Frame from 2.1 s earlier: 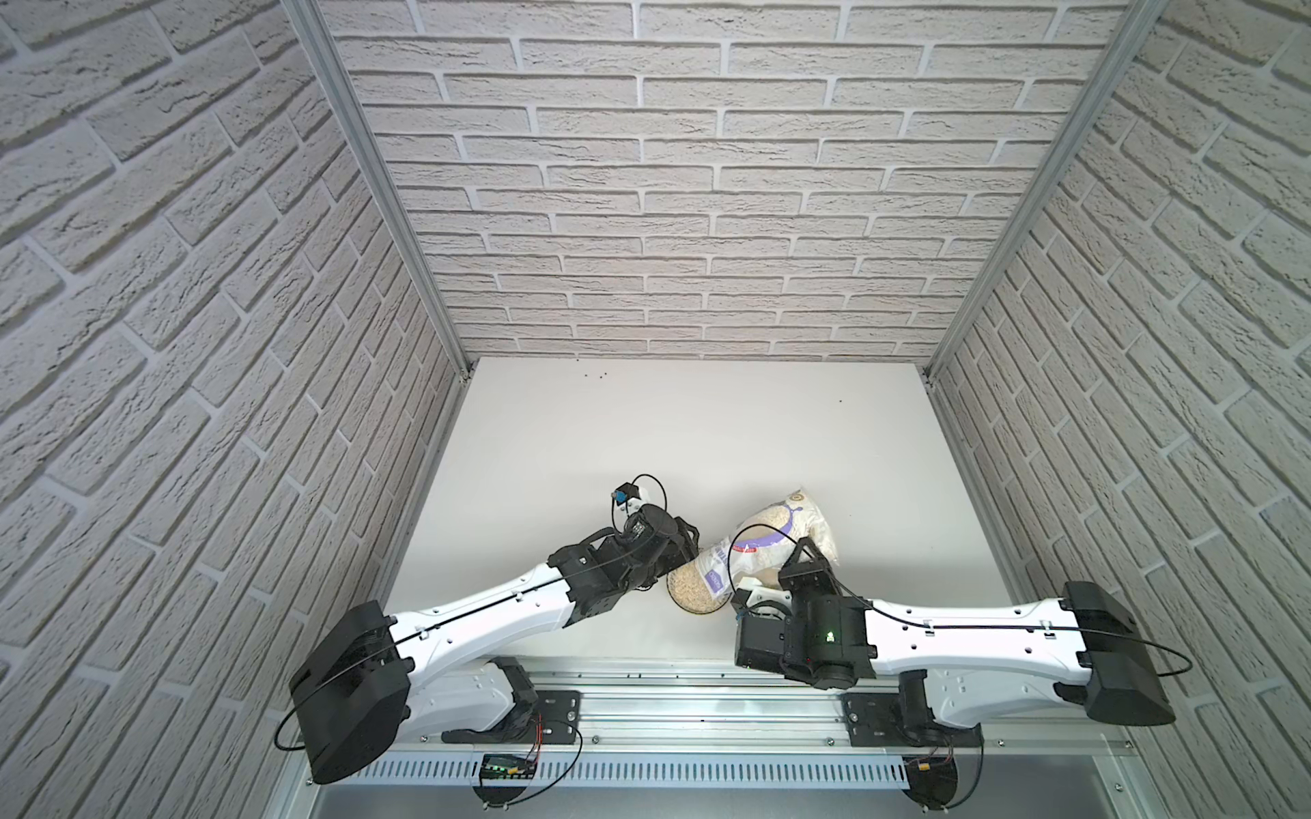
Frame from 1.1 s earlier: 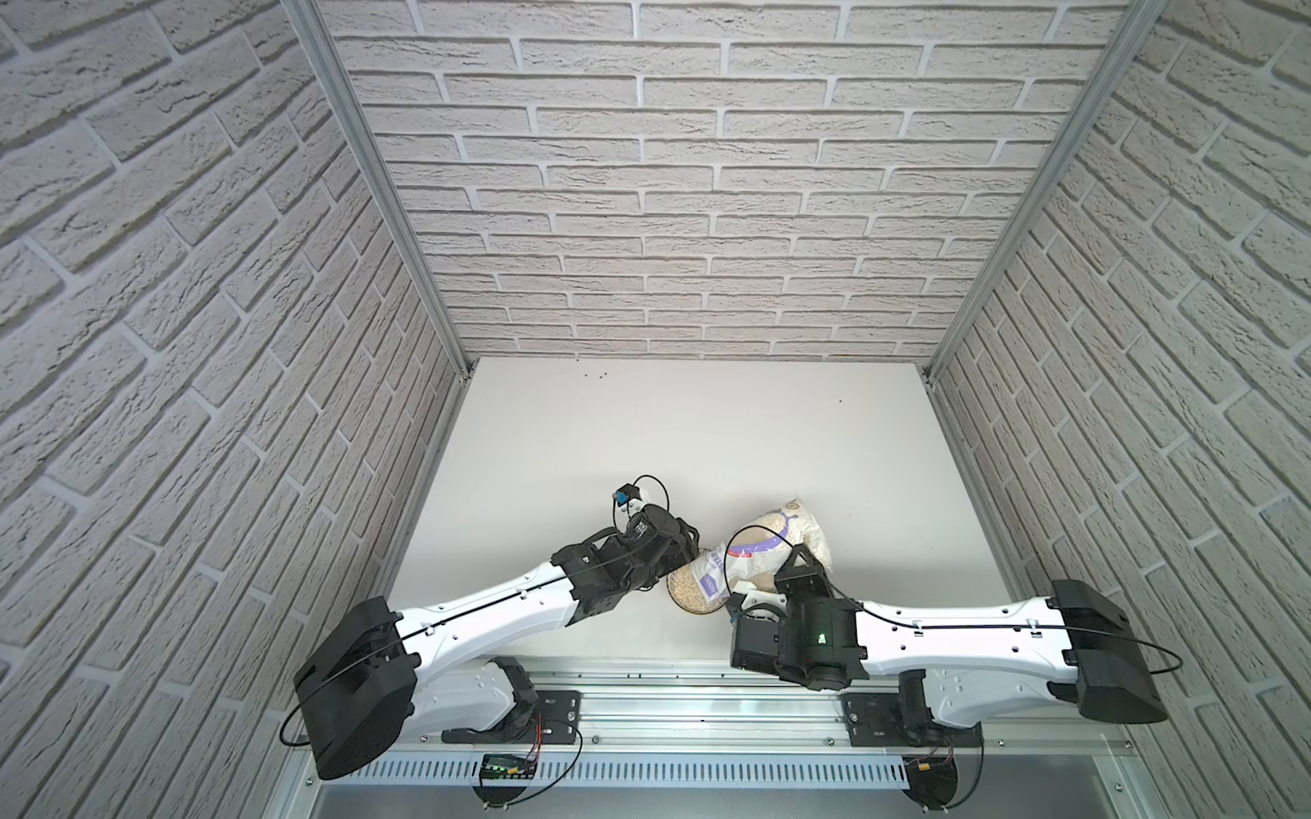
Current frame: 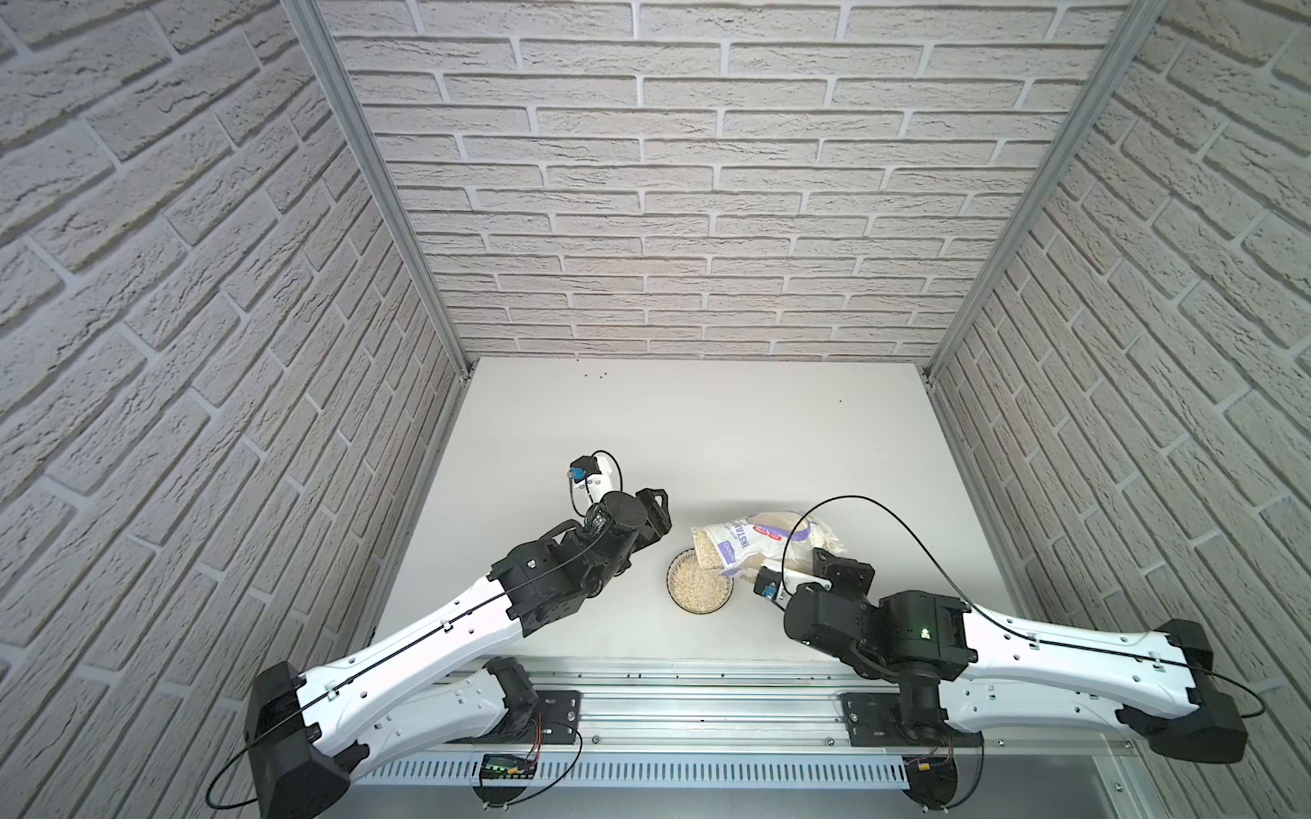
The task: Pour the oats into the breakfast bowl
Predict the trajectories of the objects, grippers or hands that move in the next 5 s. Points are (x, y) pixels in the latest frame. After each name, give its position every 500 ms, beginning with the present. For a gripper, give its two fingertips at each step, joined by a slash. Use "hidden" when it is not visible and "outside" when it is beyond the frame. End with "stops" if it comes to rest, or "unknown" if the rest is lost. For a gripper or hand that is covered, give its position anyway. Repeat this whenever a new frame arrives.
white and purple oats bag: (772, 547) (765, 515) (771, 496) (760, 491) (758, 495) (756, 502) (755, 507) (756, 511) (762, 520) (760, 518) (776, 532)
robot's left gripper: (638, 509)/(667, 493) (626, 494)/(658, 479) (639, 513)/(669, 499) (640, 519)/(670, 505) (636, 526)/(665, 511) (631, 526)/(661, 511) (630, 526)/(662, 512) (638, 527)/(670, 515) (663, 525)/(693, 515) (681, 520)/(710, 511) (684, 518)/(713, 510)
robot's right gripper: (814, 563)/(818, 550) (794, 543)/(805, 533) (776, 544)/(788, 540) (760, 538)/(772, 535) (758, 533)/(796, 524) (772, 502)/(825, 488) (753, 501)/(796, 480) (766, 493)/(767, 492) (768, 504)/(784, 498) (787, 518)/(788, 518) (785, 522)/(802, 517)

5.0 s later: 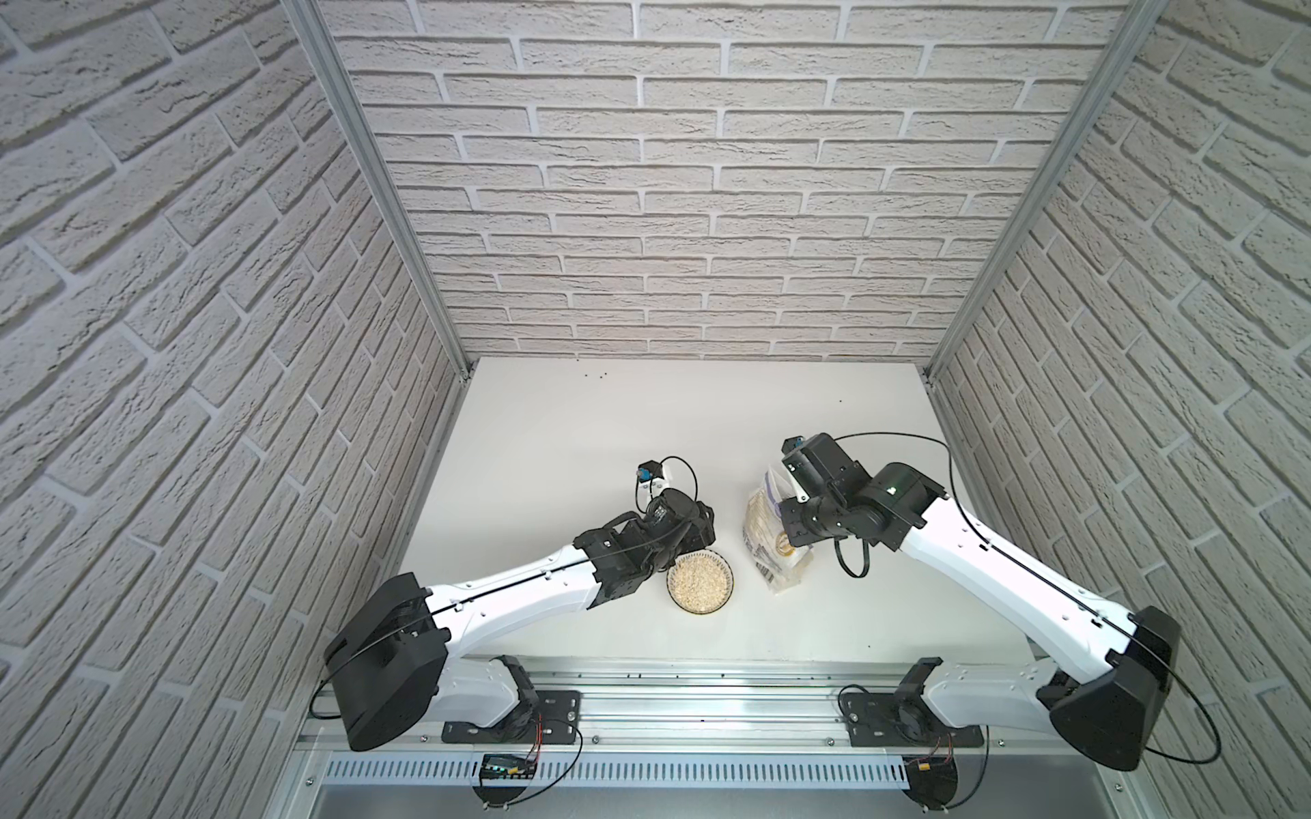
robot's left gripper: (684, 518)/(713, 510) (681, 515)/(710, 506) (688, 518)/(716, 513) (720, 528)/(746, 528) (734, 535)/(758, 540) (737, 539)/(761, 544) (737, 538)/(761, 545) (729, 538)/(754, 546) (657, 484)/(708, 503) (489, 441)/(546, 419) (468, 498)/(520, 480)
robot's right gripper: (785, 522)/(802, 517) (790, 520)/(800, 518) (779, 492)/(781, 492) (776, 477)/(777, 477) (765, 468)/(780, 466) (761, 465)/(787, 464) (784, 506)/(792, 506) (769, 507)/(817, 501) (796, 466)/(852, 464) (865, 432)/(924, 446) (846, 474)/(899, 478)

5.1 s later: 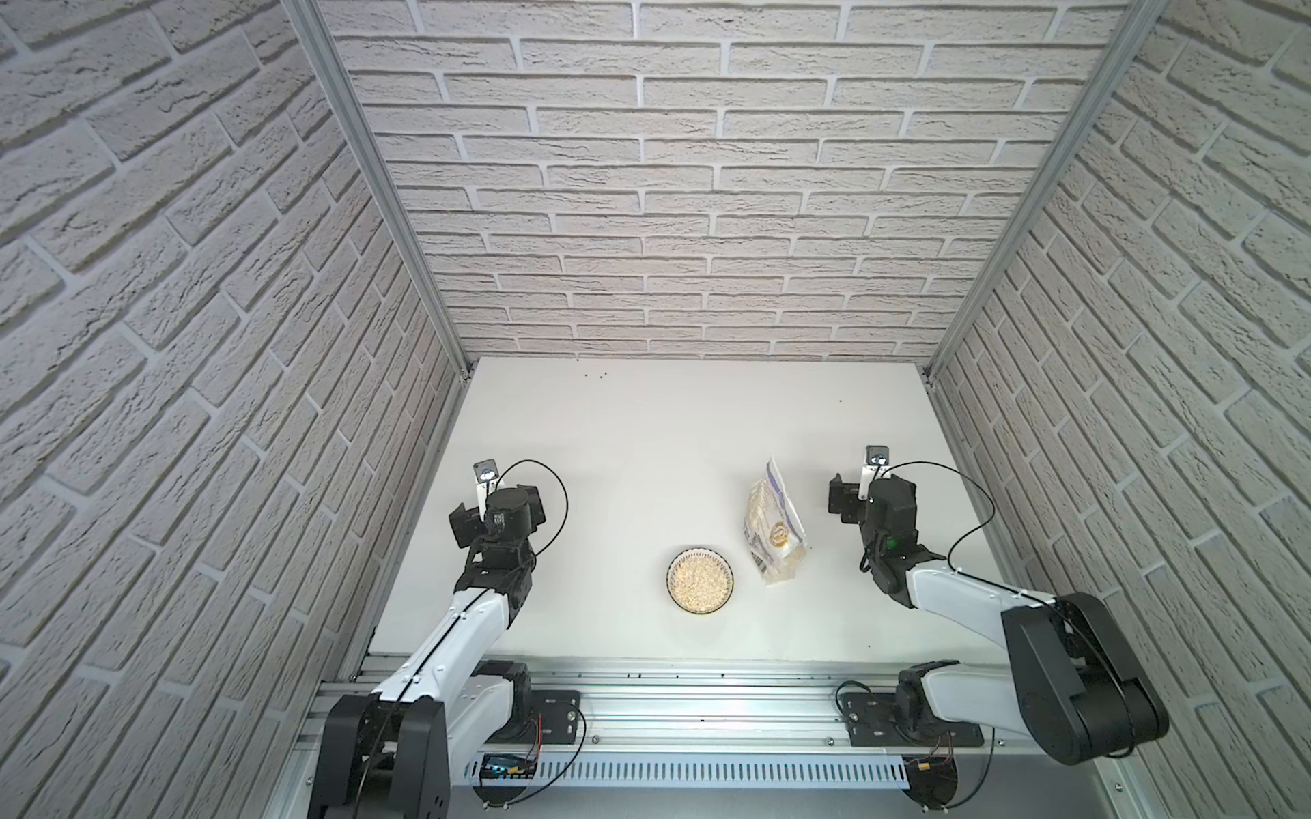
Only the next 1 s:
robot's left gripper: (464, 499)/(515, 481) (478, 487)/(526, 473) (494, 474)/(540, 465)

